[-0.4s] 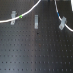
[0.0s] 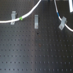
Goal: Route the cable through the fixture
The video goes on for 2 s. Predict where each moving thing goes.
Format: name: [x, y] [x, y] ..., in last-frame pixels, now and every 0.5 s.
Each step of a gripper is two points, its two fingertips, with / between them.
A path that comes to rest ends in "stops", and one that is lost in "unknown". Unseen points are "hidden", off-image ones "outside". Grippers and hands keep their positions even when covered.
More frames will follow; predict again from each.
white cable with colored tape: [35, 7] [37, 8] [35, 6] [33, 9] [32, 13]
robot gripper: outside [46, 4]/[46, 2] [40, 7]/[40, 6] [37, 12]/[37, 10] [34, 16]/[34, 14]

